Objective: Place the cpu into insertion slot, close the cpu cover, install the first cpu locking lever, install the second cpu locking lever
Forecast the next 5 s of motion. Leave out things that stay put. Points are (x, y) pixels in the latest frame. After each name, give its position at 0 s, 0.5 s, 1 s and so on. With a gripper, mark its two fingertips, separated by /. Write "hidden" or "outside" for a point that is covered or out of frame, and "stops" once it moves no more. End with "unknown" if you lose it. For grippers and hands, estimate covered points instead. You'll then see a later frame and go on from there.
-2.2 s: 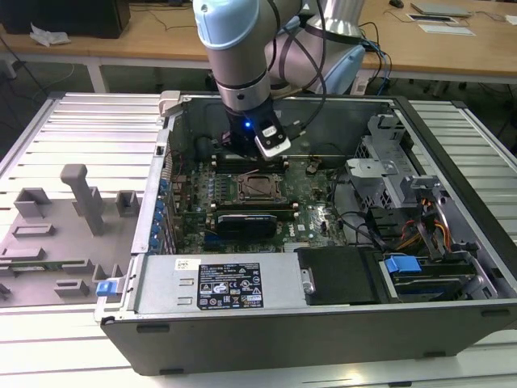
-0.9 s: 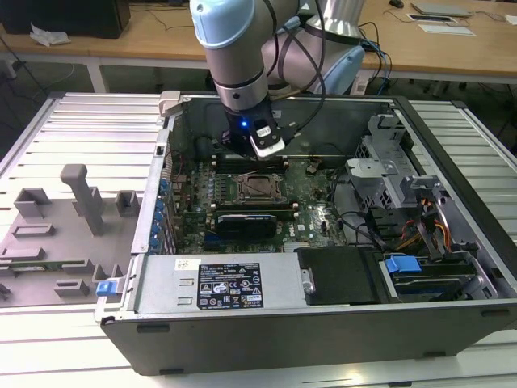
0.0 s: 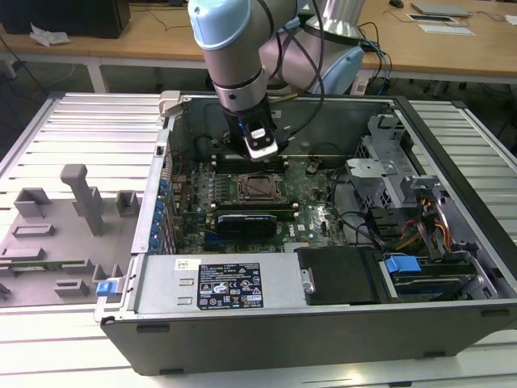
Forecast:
gripper: (264, 168)/(263, 168) (264, 170)/(264, 170) (264, 172)/(264, 172) (264, 172)/(264, 172) (264, 169)/(264, 169) (265, 167)/(265, 167) (265, 169)/(265, 169) (260, 170)/(260, 170) (253, 172)/(252, 172) (256, 172)/(256, 172) (259, 172)/(259, 172)

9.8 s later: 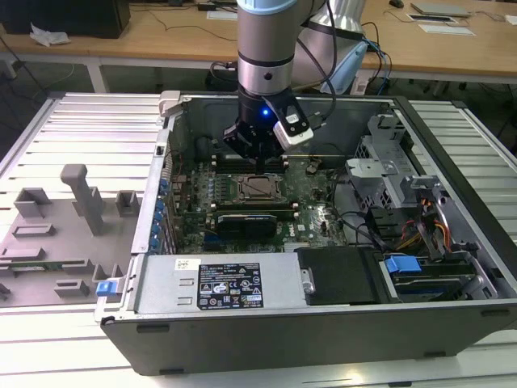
gripper: (260, 171)/(260, 171) (260, 171)/(260, 171) (260, 175)/(260, 175) (261, 176)/(260, 176) (261, 175)/(260, 175) (261, 178)/(261, 178) (261, 182)/(261, 182) (262, 184)/(261, 184) (262, 187)/(262, 187) (261, 189)/(261, 189) (255, 193)/(255, 193)

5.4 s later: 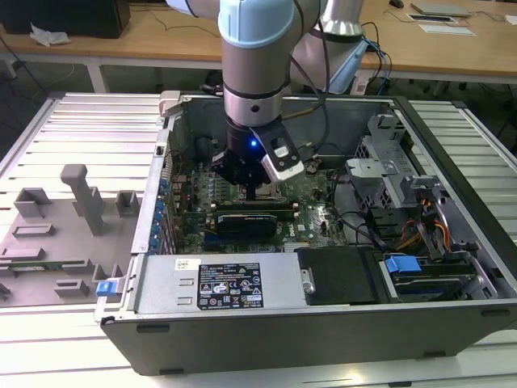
gripper: (251, 196)/(251, 196) (249, 196)/(248, 196) (246, 197)/(246, 197) (244, 196)/(244, 196) (241, 199)/(241, 199) (240, 199)/(239, 199) (238, 199)/(238, 199) (236, 200)/(236, 200) (236, 201)/(235, 201) (236, 200)/(235, 200) (236, 195)/(236, 195)

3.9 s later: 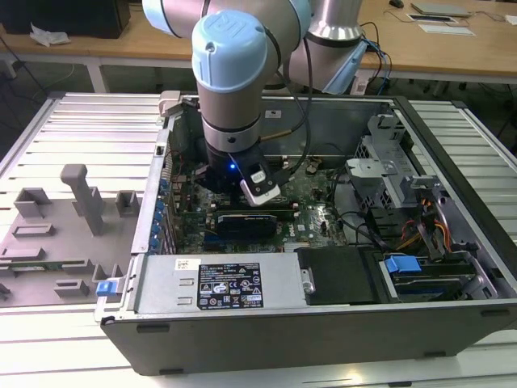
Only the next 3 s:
gripper: (236, 201)/(235, 201) (236, 201)/(235, 201) (236, 197)/(235, 197) (244, 195)/(244, 195) (255, 196)/(254, 196) (259, 194)/(259, 194) (259, 186)/(259, 186)

